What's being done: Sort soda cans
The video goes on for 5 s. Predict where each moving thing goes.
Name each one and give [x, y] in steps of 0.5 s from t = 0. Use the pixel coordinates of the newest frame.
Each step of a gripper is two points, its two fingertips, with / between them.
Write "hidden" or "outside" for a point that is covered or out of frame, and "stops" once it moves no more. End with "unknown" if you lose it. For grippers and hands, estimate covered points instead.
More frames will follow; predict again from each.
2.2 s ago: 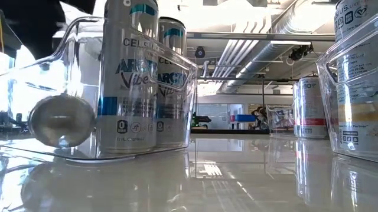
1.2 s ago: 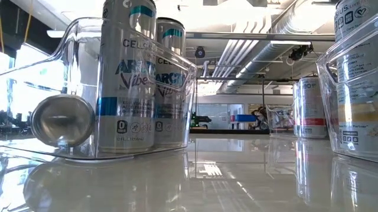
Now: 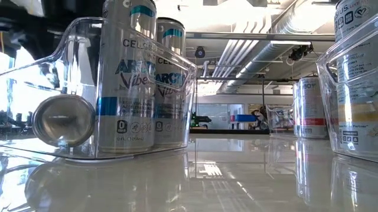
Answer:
silver and blue Celsius can: [65, 120] [66, 120] [64, 120] [65, 120] [66, 120] [75, 115] [87, 108] [97, 105] [103, 119] [108, 117] [108, 94]
Celsius Arctic Vibe can: [128, 74] [128, 74] [128, 74] [128, 74] [127, 74] [131, 73] [141, 72] [149, 71] [147, 72] stops
Celsius Arctic Vibe can: [166, 82] [166, 82] [166, 82] [166, 82] [166, 83] [170, 83] [178, 82] [185, 82] stops
clear plastic bin: [96, 99] [96, 99] [96, 99] [96, 99] [96, 99] [105, 99] [117, 99] [126, 99] stops
robot's left gripper: [98, 84]/[63, 86] [90, 111]/[51, 117] [88, 118]/[47, 123] [88, 113]/[46, 120] [96, 107]/[57, 115] [89, 120]/[48, 125] [87, 123]/[56, 126] [114, 88]/[87, 90] [110, 89]/[82, 89] [113, 131]/[78, 135] [104, 101]/[77, 101]

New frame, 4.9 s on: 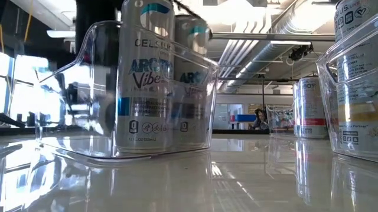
silver and blue Celsius can: [110, 110] [96, 31] [83, 1] [86, 3] [90, 1] [98, 0] [101, 0] hidden hidden hidden hidden
Celsius Arctic Vibe can: [145, 72] [144, 73] [136, 74] [141, 74] stops
robot's left gripper: [106, 115]/[78, 117] [96, 58]/[68, 51] [94, 13]/outside [96, 13]/outside [100, 13]/outside [107, 4]/outside [114, 3]/outside outside outside outside outside
robot's right gripper: outside outside outside outside outside outside outside outside/[193, 0] outside outside outside

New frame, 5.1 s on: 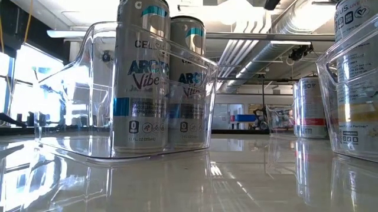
silver and blue Celsius can: hidden hidden hidden hidden hidden hidden hidden hidden hidden [165, 0] [126, 23]
robot's right gripper: outside outside outside outside outside outside outside outside outside outside/[233, 30] [237, 2]/[235, 30]

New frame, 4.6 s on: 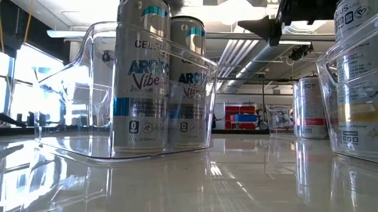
silver and blue Celsius can: [165, 0] [117, 29] [105, 70] [114, 82] [115, 82] [115, 82] [115, 82] [117, 85] [120, 91] [125, 96] [132, 100]
Celsius Arctic Vibe can: [141, 74] [141, 74] [144, 73] [145, 73] [145, 73] [145, 73] [145, 73] [143, 78] [141, 86] [140, 93] [140, 98]
Celsius Arctic Vibe can: [185, 82] [185, 82] [186, 82] [186, 82] [186, 82] [186, 82] [186, 82] [182, 86] [176, 91] [171, 96] [168, 100]
clear plastic bin: [125, 99] [125, 99] [125, 99] [125, 99] [125, 99] [125, 99] [125, 99] [129, 102] [138, 106] [143, 110] [146, 111]
robot's left gripper: outside outside [113, 47]/[91, 31] [138, 66]/[119, 51] [128, 51]/[109, 28] [60, 6]/outside [60, 74]/[35, 73] [75, 104]/[58, 113] [93, 109]/[81, 119] [109, 109]/[98, 118] [110, 111]/[101, 119]
robot's right gripper: [236, 3]/[235, 32] [237, 1]/[235, 30] outside/[236, 26] outside/[236, 25] outside/[235, 29] [227, 25]/[227, 50] [233, 3]/[224, 34] outside/[208, 15] [190, 6]/[178, 31] stops

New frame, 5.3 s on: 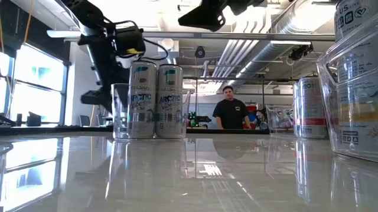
Celsius Arctic Vibe can: [142, 100] [144, 101] [144, 101] [144, 101] [142, 101] [136, 101] stops
Celsius Arctic Vibe can: [169, 101] [171, 101] [171, 101] [171, 101] [169, 101] [162, 102] stops
clear plastic bin: [151, 112] [152, 112] [152, 112] [152, 112] [151, 112] [144, 112] stops
robot's left gripper: [122, 108]/[113, 116] [138, 101]/[129, 110] [135, 86]/[132, 95] [107, 91]/[111, 94] [110, 113]/[115, 113] [104, 117]/[109, 117] [99, 114]/[104, 116] [102, 113]/[107, 114] stops
robot's right gripper: [190, 7]/[178, 32] [186, 18]/[178, 38] [199, 26]/[192, 43] [199, 78]/[203, 84] [175, 122]/[184, 121] [162, 118]/[173, 120] [198, 94]/[208, 95] [325, 75]/[321, 84] [335, 87]/[327, 85] [339, 114]/[329, 106] [335, 113]/[327, 105]

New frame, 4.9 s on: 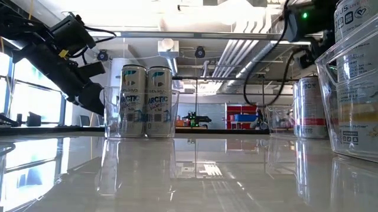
Celsius Arctic Vibe can: [133, 101] [133, 101] [136, 101] [138, 101] [147, 102] [138, 102] [134, 102] stops
Celsius Arctic Vibe can: [159, 102] [159, 102] [162, 102] [164, 102] [173, 102] [163, 102] [159, 102] stops
clear plastic bin: [141, 112] [141, 112] [143, 112] [146, 112] [155, 113] [146, 113] [142, 114] stops
clear plastic bin: [305, 118] [305, 118] [294, 117] [283, 117] [240, 115] [221, 115] [213, 114] stops
white and red Celsius can: [307, 108] [306, 108] [288, 107] [271, 106] [232, 104] [207, 103] [197, 103] stops
white and red Celsius can: [313, 107] [312, 107] [304, 106] [296, 105] [256, 104] [233, 103] [223, 103] stops
robot's left gripper: [103, 113]/[107, 114] [103, 113]/[107, 114] [103, 113]/[107, 115] [108, 122]/[111, 125] [121, 132]/[122, 133] [129, 130]/[129, 131] [120, 132]/[120, 133] [119, 134]/[119, 134] [116, 134]/[117, 134] [113, 130]/[113, 130] [102, 115]/[102, 116]
robot's right gripper: [333, 110]/[324, 102] [319, 115]/[316, 111] [310, 117]/[309, 117] [277, 111]/[277, 111] [228, 110]/[228, 110] [190, 108]/[190, 108] [187, 107]/[187, 107] [184, 107]/[184, 107] [183, 103]/[182, 102] [209, 50]/[206, 54] outside

